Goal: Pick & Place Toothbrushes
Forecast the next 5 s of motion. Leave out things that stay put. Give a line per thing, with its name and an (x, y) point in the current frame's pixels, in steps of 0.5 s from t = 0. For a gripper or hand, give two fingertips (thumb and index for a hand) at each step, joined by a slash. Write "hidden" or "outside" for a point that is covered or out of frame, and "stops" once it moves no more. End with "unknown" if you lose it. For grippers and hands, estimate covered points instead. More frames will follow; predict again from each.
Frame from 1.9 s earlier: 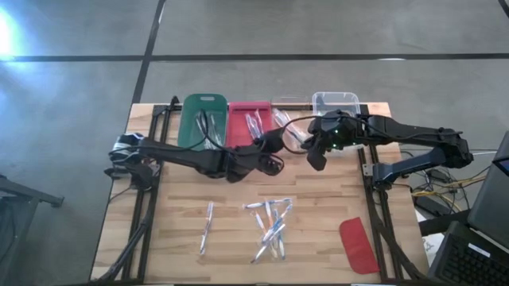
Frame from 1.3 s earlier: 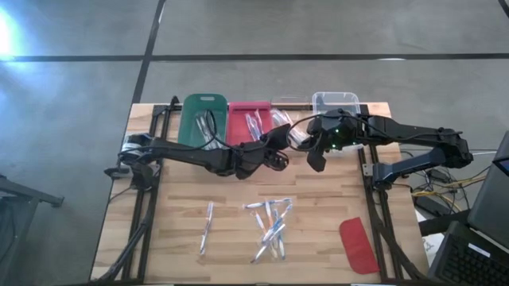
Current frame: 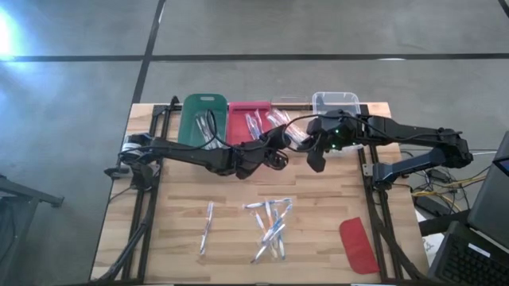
wrapped blue toothbrush: (287, 132) (287, 134) (276, 135) (256, 131) (252, 130) (251, 131) (249, 133) (246, 135) stops
hand on the left: outside outside outside outside (210, 284)/(200, 272) (229, 281)/(208, 264) (236, 279)/(209, 265) (237, 277)/(206, 267) (232, 276)/(200, 271) outside outside
robot's left gripper: (285, 125)/(284, 125) (284, 125)/(284, 126) (272, 126)/(271, 127) (245, 127)/(244, 128) (242, 123)/(241, 124) (245, 127)/(244, 127) (247, 125)/(245, 127) (252, 121)/(245, 128) (247, 108)/(239, 118) (247, 104)/(241, 115) (240, 99)/(235, 113)
robot's right gripper: (298, 149)/(298, 146) (304, 145)/(307, 136) (320, 137)/(325, 126) (327, 131)/(333, 121) (328, 127)/(334, 117) (328, 127)/(334, 117) (327, 127)/(332, 119) (326, 127)/(330, 120) (325, 126)/(328, 122) stops

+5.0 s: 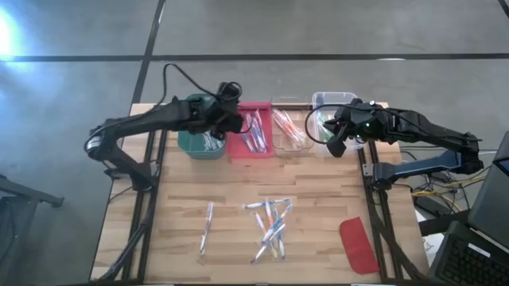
robot's left gripper: (238, 99)/(234, 113) (212, 121)/(208, 136) (212, 148)/(216, 164) (204, 175)/(217, 183) (198, 180)/(206, 193) (209, 180)/(199, 191) (217, 193)/(203, 198) (212, 196)/(203, 208) (197, 215)/(208, 225) (203, 222)/(216, 226) (199, 224)/(212, 227)
robot's right gripper: (324, 126)/(325, 124) (323, 127)/(325, 123) (320, 126)/(323, 120) (320, 122)/(323, 115) (321, 124)/(322, 120) (319, 121)/(320, 119) (315, 119)/(318, 114) (315, 120)/(319, 112) stops

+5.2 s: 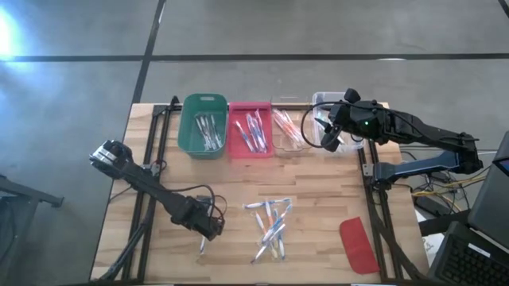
wrapped gray toothbrush: (206, 228) (204, 228) (211, 214) (219, 200) (224, 182) (220, 149) (216, 115) (213, 112) (211, 119) (213, 126) (214, 129)
hand on the left: outside outside outside outside outside outside outside outside (182, 281)/(159, 263) (186, 281)/(169, 262) (190, 281)/(173, 263)
robot's left gripper: (199, 224)/(212, 228) (197, 222)/(206, 225) (201, 222)/(202, 223) (211, 214)/(211, 214) (231, 180)/(232, 181) (237, 158)/(236, 159) (220, 113)/(220, 114) (210, 100)/(209, 101) (210, 112)/(209, 113) (205, 124)/(205, 125) (204, 129)/(203, 129)

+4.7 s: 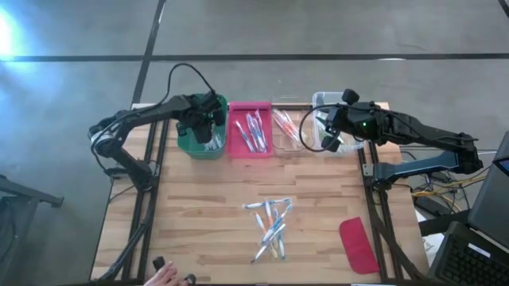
hand on the left: (186, 282)/(171, 263) (192, 280)/(174, 264) (181, 284)/(164, 274) outside outside outside outside outside outside outside outside
robot's left gripper: (205, 127)/(204, 127) (207, 128)/(204, 129) (209, 123)/(204, 126) (222, 123)/(221, 129) (234, 128)/(237, 133) (243, 140)/(244, 143) (243, 146)/(245, 150) (236, 164)/(237, 171) (236, 164)/(238, 172) (235, 166)/(237, 174) (238, 179)/(239, 186)
robot's right gripper: (316, 117)/(319, 111) (315, 122)/(318, 114) (316, 120)/(318, 114) (313, 105)/(315, 102) (308, 108)/(308, 107) (304, 115)/(304, 115) (304, 136)/(304, 136) (309, 163)/(309, 163) (308, 183)/(308, 183) (308, 204)/(308, 204) (318, 210)/(318, 210)

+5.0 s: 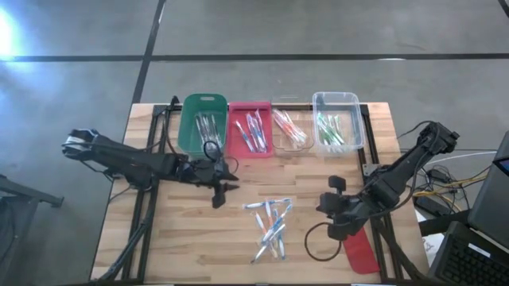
wrapped orange toothbrush: (266, 234) (266, 234) (266, 235) (266, 235) (266, 235) (267, 234) (263, 220) (261, 208) (264, 192) (270, 178) (277, 165)
wrapped gray toothbrush: (268, 243) (268, 243) (268, 243) (268, 243) (268, 243) (268, 242) (260, 230) (254, 226) stops
robot's left gripper: (238, 179)/(239, 186) (254, 203)/(251, 211) (264, 213)/(259, 220) (261, 218)/(255, 223) (262, 218)/(256, 222) (256, 217)/(254, 218) (253, 204)/(253, 204) (246, 188)/(246, 188) (254, 175)/(254, 175) (262, 157)/(262, 157) (264, 146)/(264, 146)
robot's right gripper: (318, 210)/(318, 210) (318, 208)/(318, 208) (319, 207)/(319, 207) (319, 207)/(319, 207) (319, 207)/(319, 207) (320, 208)/(320, 208) (319, 208)/(319, 208) (319, 206)/(319, 206) (319, 206)/(319, 206) (322, 204)/(322, 204) (320, 186)/(320, 186)

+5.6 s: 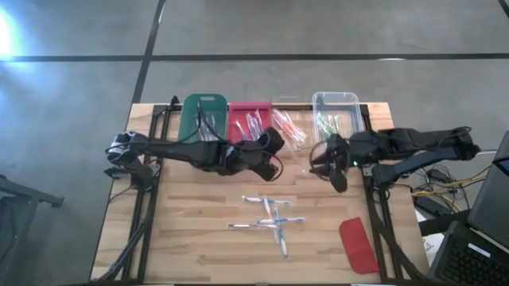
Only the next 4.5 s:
wrapped orange toothbrush: (285, 149) (293, 145) (293, 145) (295, 140) (298, 131) (294, 120) (289, 118) (287, 121) (287, 124) (289, 128)
robot's left gripper: (282, 139)/(282, 139) (288, 137)/(288, 137) (288, 138)/(288, 138) (288, 138)/(287, 138) (274, 143)/(271, 147) (260, 158)/(258, 165) (250, 154)/(250, 160) (241, 152)/(241, 159) stops
robot's right gripper: (311, 172)/(311, 165) (306, 163)/(307, 153) (298, 161)/(300, 152) (300, 152)/(300, 151) (303, 138)/(303, 138) (293, 121)/(293, 121) (289, 119)/(289, 119) stops

